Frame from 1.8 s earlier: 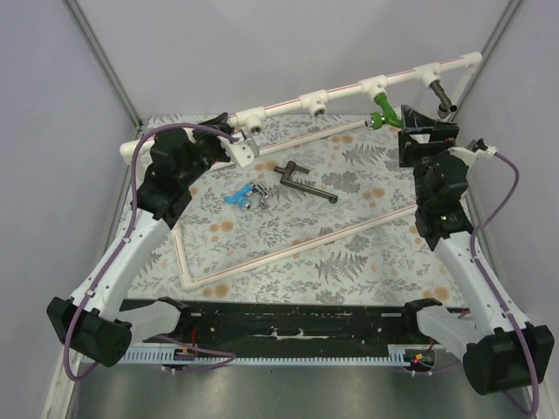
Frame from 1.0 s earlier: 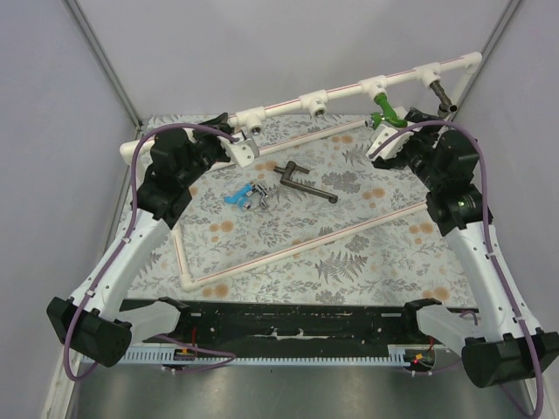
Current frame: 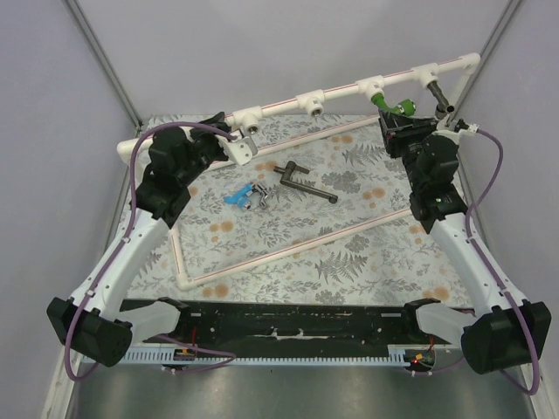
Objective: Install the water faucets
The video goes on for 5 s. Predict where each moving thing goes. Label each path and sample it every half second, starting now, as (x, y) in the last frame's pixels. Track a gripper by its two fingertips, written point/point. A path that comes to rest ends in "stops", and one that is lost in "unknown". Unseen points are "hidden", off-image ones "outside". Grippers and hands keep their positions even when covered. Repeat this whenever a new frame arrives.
green faucet: (392, 110) (392, 111) (391, 112) (387, 112) (383, 112) stops
left gripper: (223, 112)/(228, 129) (223, 112)/(228, 129) (223, 112)/(228, 129) (223, 112)/(228, 129) (223, 112)/(228, 129) (223, 112)/(228, 129) (223, 112)/(228, 129) (223, 112)/(228, 129) (222, 111)/(227, 128) (222, 111)/(227, 128) (213, 101)/(239, 142)
right gripper: (387, 113)/(383, 122) (412, 135)/(392, 128) (412, 123)/(383, 132) (400, 112)/(372, 128) (389, 107)/(374, 123) (391, 105)/(385, 133) (424, 109)/(389, 139) (401, 110)/(374, 132) (396, 118)/(377, 124) (413, 131)/(387, 131) (446, 180)/(426, 168)

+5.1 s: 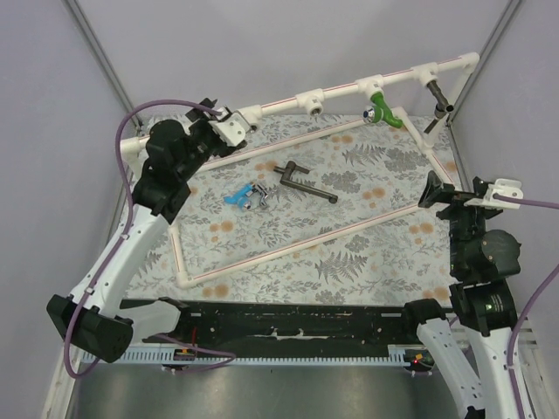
left gripper: (212, 100)/(241, 144) (172, 87)/(214, 103) (145, 158)/(183, 159) (145, 204)/(174, 202) (171, 216)/(188, 216) (187, 224)/(198, 217) (192, 223)/(201, 216) (193, 221)/(201, 214) (195, 220)/(203, 213) stops
right gripper: (451, 187)/(431, 173) (465, 194)/(448, 181) (459, 182)/(438, 186) (447, 176)/(425, 190) (429, 177)/(406, 195) (414, 179)/(389, 200) (390, 186)/(365, 208) (356, 192)/(336, 215) (331, 185)/(316, 208) (292, 179)/(284, 204) (259, 186)/(258, 207)

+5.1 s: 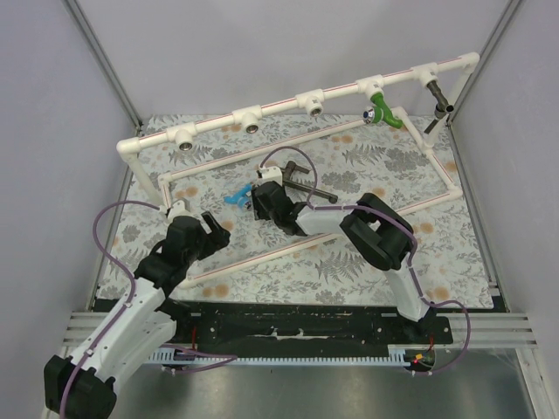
chrome faucet: hidden (268, 200) (269, 208) (264, 212) (258, 215) (256, 216) (248, 222) (243, 225) hidden (249, 219) (292, 169)
left gripper: (198, 219)/(207, 212) (199, 217)/(208, 210) (215, 203)/(242, 223) (218, 188)/(253, 206) (220, 187)/(255, 202) (239, 203)/(254, 204) (243, 218)/(247, 213) (240, 224)/(244, 218) (237, 227)/(242, 219) (207, 203)/(223, 193) (180, 171)/(200, 169)
right gripper: (256, 189)/(257, 208) (268, 196)/(266, 206) (277, 206)/(275, 217) (273, 211)/(269, 225) (270, 213)/(266, 226) (267, 215)/(265, 227) (262, 213)/(259, 232) (248, 220)/(241, 237) (240, 224)/(234, 235) (251, 215)/(246, 225) (296, 166)/(288, 177)

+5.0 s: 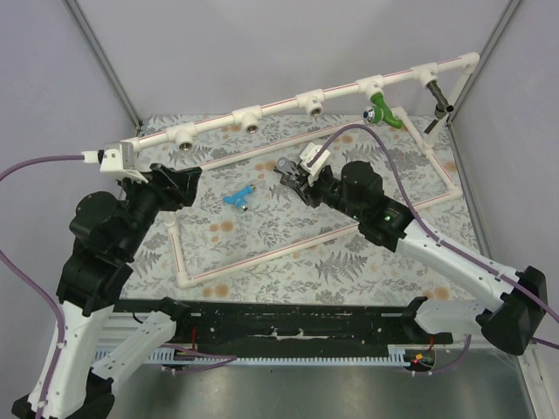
white PVC pipe frame: (298, 170) (298, 170) (298, 170) (298, 170) (300, 169) (317, 174) stops
green faucet: (383, 112) (383, 112) (383, 112) (383, 112) (385, 112) (405, 114) stops
chrome faucet: (292, 169) (292, 163) (293, 160) (296, 164) (298, 166) (301, 169) (305, 159) (291, 154) (275, 152) stops
dark metal faucet with lever: (439, 107) (439, 107) (439, 107) (439, 107) (442, 107) (459, 107) stops
left gripper: (182, 173)/(201, 169) (164, 159)/(188, 166) (143, 172)/(164, 168) (139, 173)/(165, 171) (142, 173)/(152, 169) (156, 180)/(169, 179) stops
right gripper: (295, 167)/(287, 177) (301, 162)/(293, 173) (304, 156)/(293, 170) (306, 158)/(297, 171) (307, 159)/(300, 173) (309, 161)/(304, 175) (317, 148)/(309, 164) (305, 141)/(297, 158) (290, 138)/(282, 156) stops

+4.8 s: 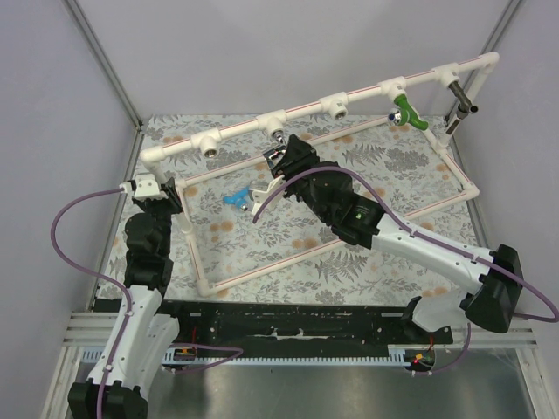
white PVC pipe frame: (320, 174) (320, 173) (320, 173) (320, 173) (317, 170) (317, 167) (322, 165) (327, 164) stops
green faucet: (408, 114) (407, 113) (407, 112) (407, 110) (404, 105) (402, 104) (406, 107) (410, 109) stops
chrome faucet: (276, 151) (275, 150) (275, 148) (275, 146) (273, 140) (274, 133) (280, 133) (286, 135) stops
left gripper: (158, 181)/(172, 179) (159, 181)/(173, 179) (159, 181)/(173, 179) (159, 181)/(173, 179) (158, 180)/(172, 178) (157, 179)/(169, 178) (163, 182)/(176, 178) (168, 184)/(183, 178) (164, 180)/(184, 177) (159, 167)/(184, 167) (163, 157)/(177, 155)
right gripper: (291, 135)/(281, 155) (290, 134)/(280, 153) (290, 134)/(278, 153) (287, 137)/(275, 152) (283, 139)/(271, 149) (283, 135)/(267, 140) (284, 133)/(267, 136) (292, 133)/(269, 136) (309, 143)/(277, 149) (320, 162)/(292, 170) (318, 161)/(291, 176)

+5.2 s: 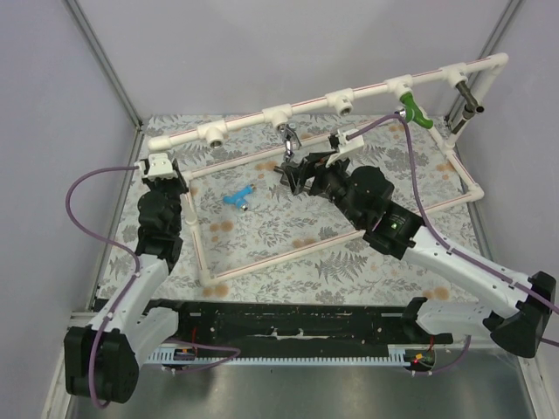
green faucet: (413, 112) (418, 117) stops
chrome faucet: (290, 143) (295, 148) (300, 149) (300, 152) (300, 153) (300, 153) (297, 153) (289, 155) stops
left gripper: (164, 161)/(176, 160) (168, 174)/(179, 173) stops
right gripper: (311, 155)/(285, 168) (306, 148)/(287, 152) (303, 147)/(287, 150) (297, 145)/(288, 148) (328, 154)/(296, 172) (308, 144)/(296, 176) (289, 139)/(286, 159) (297, 147)/(286, 151) (315, 148)/(295, 152) (331, 136)/(298, 164) (304, 138)/(288, 161)

